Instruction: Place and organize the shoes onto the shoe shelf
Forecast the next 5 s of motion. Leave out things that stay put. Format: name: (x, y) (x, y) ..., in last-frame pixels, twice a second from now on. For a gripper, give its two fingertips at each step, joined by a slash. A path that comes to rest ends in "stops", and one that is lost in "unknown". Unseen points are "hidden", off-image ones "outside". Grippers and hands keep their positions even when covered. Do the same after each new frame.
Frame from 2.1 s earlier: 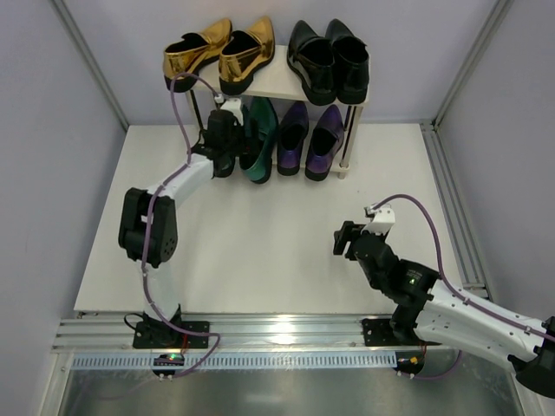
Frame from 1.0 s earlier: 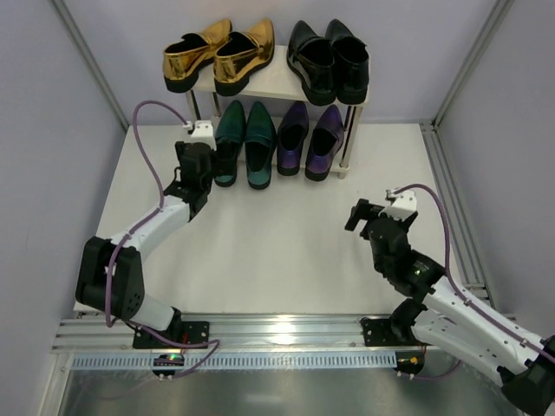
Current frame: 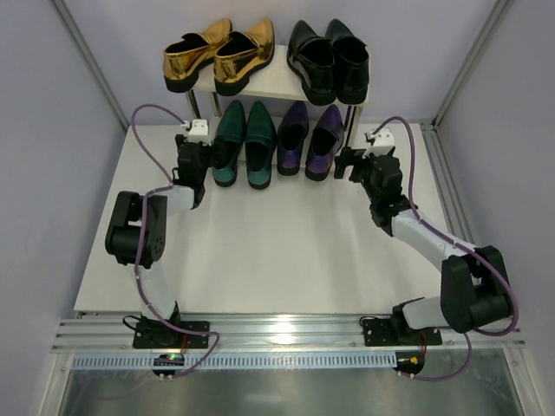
gold loafer: (196, 55) (196, 55) (196, 55) (196, 55) (196, 55) (196, 55) (196, 55) (197, 56) (199, 61) (203, 77) (206, 85)
gold loafer: (244, 57) (244, 57) (244, 57) (244, 57) (244, 57) (244, 57) (244, 57) (245, 58) (248, 62) (254, 75) (259, 84)
black loafer: (312, 63) (312, 63) (312, 63) (312, 63) (312, 63) (312, 63) (312, 63) (313, 64) (317, 67) (327, 75) (332, 85)
black loafer: (349, 62) (349, 62) (349, 62) (349, 62) (349, 62) (349, 62) (349, 62) (350, 62) (354, 65) (364, 71) (371, 81)
green loafer: (229, 143) (229, 143) (229, 141) (228, 140) (226, 139) (222, 138) (222, 138) (222, 139) (225, 143) (231, 159) (241, 170)
green loafer: (260, 145) (260, 145) (260, 145) (260, 145) (260, 145) (260, 145) (260, 145) (261, 146) (264, 150) (269, 161) (273, 171)
purple loafer: (292, 138) (292, 138) (292, 138) (292, 138) (292, 138) (292, 138) (292, 138) (293, 139) (296, 142) (301, 151) (305, 161)
purple loafer: (324, 143) (324, 143) (324, 143) (324, 143) (324, 143) (324, 143) (324, 143) (325, 144) (328, 146) (336, 154) (341, 164)
white two-tier shoe shelf: (277, 109) (277, 109) (277, 109) (277, 109) (277, 109) (277, 109) (277, 109) (277, 110) (280, 113) (287, 123) (292, 132)
robot's left gripper: (195, 145)/(223, 146) (197, 136)/(224, 138) (199, 133)/(225, 135) (200, 132)/(224, 133) (201, 132)/(219, 133) (201, 133)/(212, 133) (201, 134)/(210, 134) (201, 134)/(210, 134) (205, 139)/(213, 138) (209, 153)/(218, 153) (221, 174)/(228, 174)
robot's right gripper: (337, 158)/(367, 156) (330, 145)/(358, 143) (331, 143)/(359, 142) (335, 138)/(357, 137) (338, 139)/(350, 139) (341, 140)/(350, 139) (341, 140)/(350, 139) (343, 140)/(351, 139) (347, 143)/(355, 142) (356, 147)/(364, 147) (364, 158)/(372, 158)

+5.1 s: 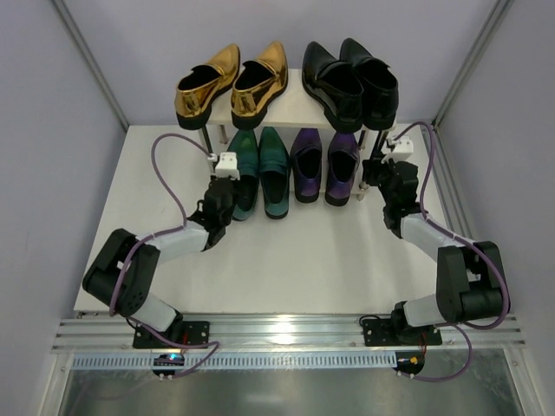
green loafer: (243, 172) (243, 175) (240, 175) (237, 175) (236, 175) (236, 175) (235, 175) (235, 174) (233, 172) (229, 161) (228, 157)
robot's left gripper: (236, 177)/(237, 177) (235, 178)/(236, 178) (223, 168)/(244, 169) (210, 181)/(241, 181) (212, 192)/(241, 188) (220, 222)/(238, 209) (231, 212)/(238, 197) (230, 203)/(238, 190) (234, 196)/(237, 189) (232, 175)/(235, 168) (222, 178)/(231, 171)
robot's right gripper: (363, 162)/(372, 162) (359, 163)/(371, 164) (351, 170)/(370, 170) (349, 184)/(368, 183) (345, 206)/(363, 202) (333, 225)/(350, 219) stops

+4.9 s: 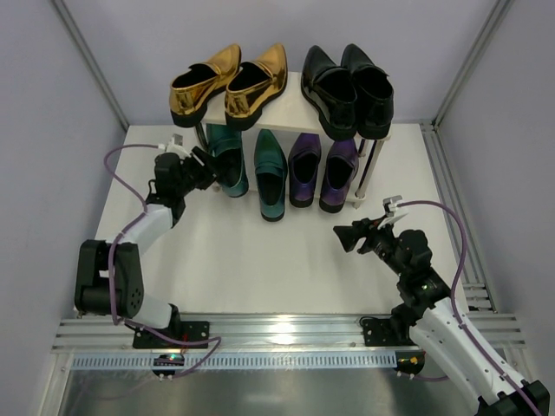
green loafer: (226, 153) (233, 165) (238, 154) stops
robot's left gripper: (222, 171)/(230, 163) (226, 185)/(235, 177) (222, 175)/(240, 159) (208, 181)/(227, 165) (225, 218)/(241, 209) (237, 223)/(246, 218) (221, 225)/(234, 223) (219, 228)/(231, 224) (217, 230)/(230, 225) (214, 231)/(227, 226) (212, 234)/(226, 228)
robot's right gripper: (335, 227)/(352, 222) (335, 227)/(352, 222) (334, 226)/(351, 222) (334, 228)/(351, 223) (310, 241)/(328, 235) (289, 231)/(309, 233) (271, 217)/(287, 224) (259, 204)/(274, 209) (254, 190)/(269, 194) (225, 186)/(252, 184) (247, 208)/(273, 204)

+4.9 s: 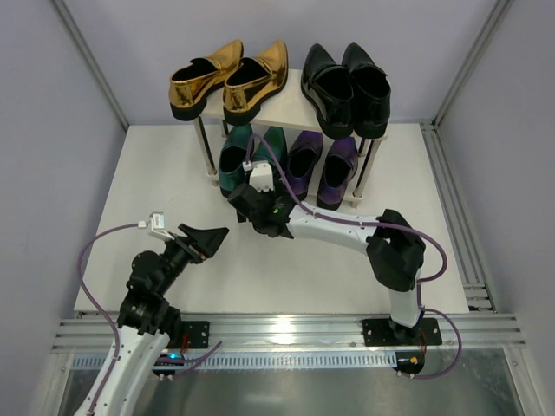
robot's right gripper: (248, 208)/(274, 204) (239, 197)/(266, 196) (256, 203)/(257, 203) (266, 186)/(267, 186) (266, 163)/(268, 163) (259, 173)/(260, 173) (254, 175)/(255, 174) (239, 174)/(255, 174) (260, 171)/(291, 174) (283, 175)/(309, 179) (297, 179)/(299, 179)

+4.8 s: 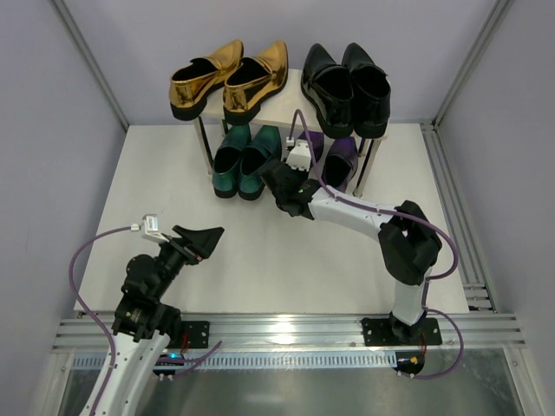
black loafer: (368, 90) (368, 90) (368, 90) (368, 90) (368, 90) (368, 89) (368, 86) (369, 77) stops
robot's left gripper: (207, 234)/(221, 227) (207, 233)/(221, 227) (208, 233)/(222, 227) (208, 233)/(223, 226) (207, 230)/(223, 223) (207, 228)/(224, 221) (202, 206)/(222, 200) (175, 160)/(202, 151) (153, 132)/(155, 131) (153, 105)/(154, 105) (158, 92)/(158, 92)
robot's right gripper: (293, 178)/(299, 179) (303, 180)/(305, 181) (304, 180)/(320, 185) (297, 193)/(324, 193) (356, 190)/(356, 190) (364, 178)/(364, 178) (358, 172)/(358, 172) (382, 154)/(382, 154) (352, 164)/(352, 164) (316, 138)/(316, 138) (285, 101)/(286, 101)

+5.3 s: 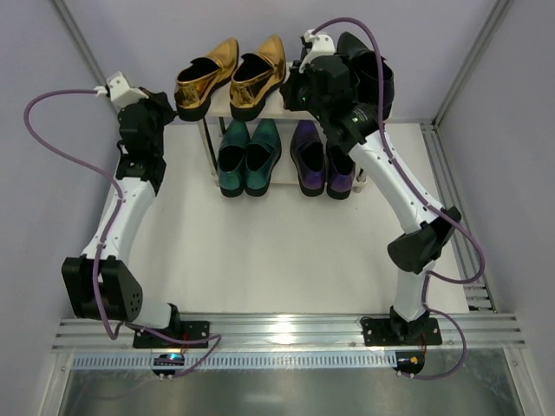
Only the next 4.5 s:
robot's left gripper: (163, 94)/(163, 93) (177, 91)/(177, 91) (197, 88)/(197, 88) (177, 86)/(178, 85) (174, 86)/(175, 86) (186, 83)/(186, 83) (185, 87)/(186, 86) (171, 117)/(175, 113) (182, 170)/(201, 164) (196, 202)/(216, 200)
robot's right gripper: (280, 90)/(281, 90) (277, 99)/(278, 99) (278, 97)/(278, 97) (285, 90)/(285, 90) (278, 83)/(278, 83) (269, 81)/(269, 81) (265, 87)/(265, 87) (304, 118)/(310, 118) (337, 175)/(371, 164) (365, 203)/(397, 190)

